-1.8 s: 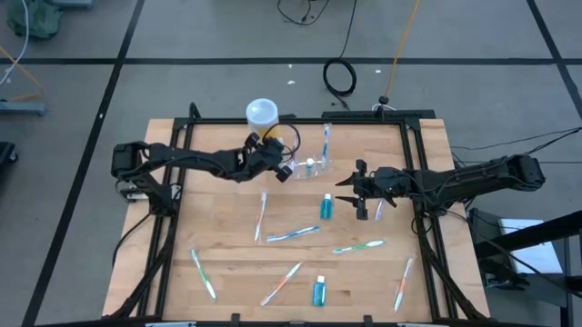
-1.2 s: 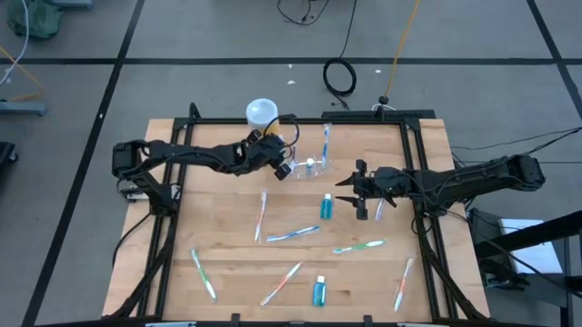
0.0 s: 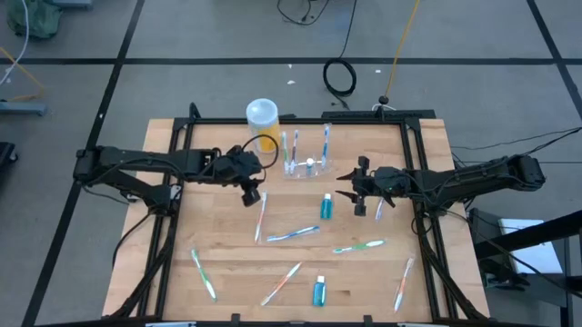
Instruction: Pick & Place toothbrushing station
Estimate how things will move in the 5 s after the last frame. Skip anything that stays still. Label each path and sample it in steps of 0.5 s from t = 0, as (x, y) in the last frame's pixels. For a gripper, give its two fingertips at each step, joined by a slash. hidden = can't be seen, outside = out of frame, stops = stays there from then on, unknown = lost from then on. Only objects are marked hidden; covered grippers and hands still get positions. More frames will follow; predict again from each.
robot's left gripper: (261, 172)/(264, 180) (277, 163)/(281, 171) stops
robot's right gripper: (335, 191)/(336, 180) (335, 191)/(336, 180) (329, 184)/(331, 172) (353, 205)/(350, 195) (361, 204)/(358, 193) (390, 205)/(385, 195) (386, 204)/(381, 197) (384, 206)/(378, 199) (376, 207)/(376, 206) (335, 183)/(335, 182) (323, 151)/(324, 150)

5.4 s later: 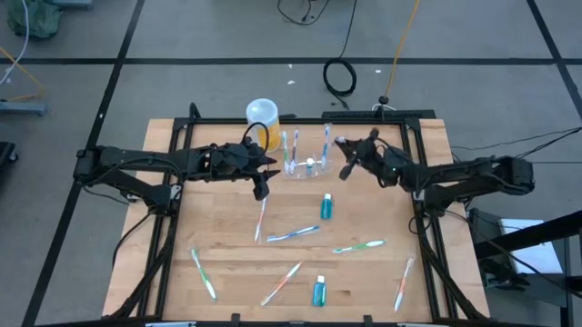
blue and white toothbrush: (338, 152) (333, 152) (332, 153) (325, 152) stops
robot's left gripper: (277, 162)/(280, 171) (277, 162)/(280, 171) (277, 162)/(280, 171) (277, 162)/(280, 171) (278, 164)/(281, 173) (283, 160)/(286, 169) (263, 175)/(266, 183) (261, 191)/(266, 197) (257, 194)/(263, 199) (265, 194)/(267, 197) (267, 194)/(267, 194)
robot's right gripper: (335, 140)/(336, 139) (336, 143)/(336, 142) (334, 148)/(336, 145) (332, 151)/(337, 143) (325, 159)/(329, 149) (324, 175)/(325, 163) stops

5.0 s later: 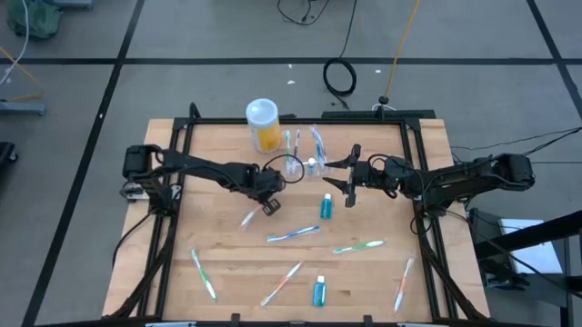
orange and white toothbrush: (257, 209) hidden (283, 145) (286, 146) (287, 149) stops
robot's left gripper: (267, 194)/(267, 194) (280, 156)/(281, 156) (286, 136)/(286, 136) (288, 133)/(288, 134) (289, 140)/(289, 140) (281, 147)/(282, 148) (280, 152)/(282, 154) (278, 152)/(283, 159) (262, 153)/(267, 161) (252, 152)/(258, 160) (252, 153)/(258, 160)
robot's right gripper: (323, 177)/(325, 165) (323, 176)/(325, 164) (323, 176)/(325, 164) (323, 176)/(325, 164) (323, 176)/(325, 164) (323, 177)/(325, 165) (323, 177)/(325, 165) (323, 177)/(325, 165) (323, 171)/(326, 160) (323, 165)/(327, 156) (312, 187)/(315, 177)

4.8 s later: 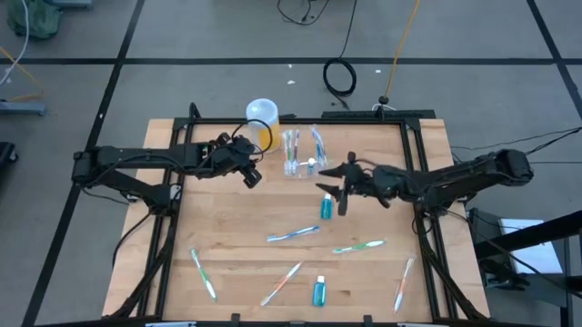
small teal mouthwash bottle: (326, 206) (326, 206) (326, 206) (326, 206) (326, 206) (319, 206) (313, 205) (309, 205) (306, 204) (304, 204) (309, 207)
robot's right gripper: (316, 183)/(318, 173) (321, 201)/(324, 193) (331, 213)/(331, 204) (322, 219)/(321, 209) (324, 216)/(323, 207) (333, 217)/(333, 208) (318, 212)/(319, 203) (310, 204)/(309, 195) (306, 189)/(306, 180) (302, 200)/(299, 191) (308, 203)/(306, 195)

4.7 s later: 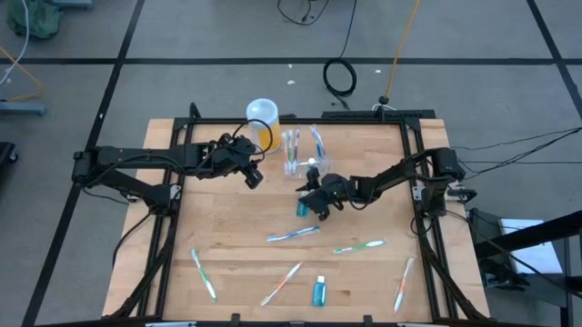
small teal mouthwash bottle: (303, 204) (312, 209) (322, 213) (324, 214) (324, 214) (322, 214) (320, 214) (314, 203) (306, 189) (302, 181) hidden
robot's right gripper: (301, 201)/(298, 193) (314, 206)/(312, 197) (320, 206)/(320, 196) (334, 221)/(333, 211) (336, 214)/(335, 205) (330, 215)/(329, 207) (329, 218)/(328, 212) (326, 214)/(325, 209) (317, 196)/(315, 191) (315, 164)/(311, 160) (319, 151)/(315, 148)

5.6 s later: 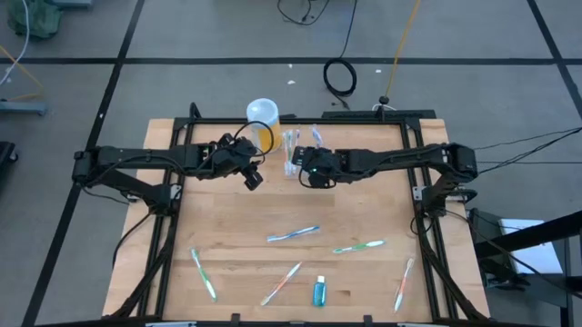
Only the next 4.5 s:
robot's right gripper: (311, 150)/(306, 149) (308, 151)/(303, 151) (315, 144)/(310, 143) (322, 146)/(317, 146) (320, 149)/(315, 148) (320, 150)/(315, 149) (319, 151)/(314, 150) (318, 151)/(311, 146) (327, 139)/(322, 133) (328, 174)/(331, 164)

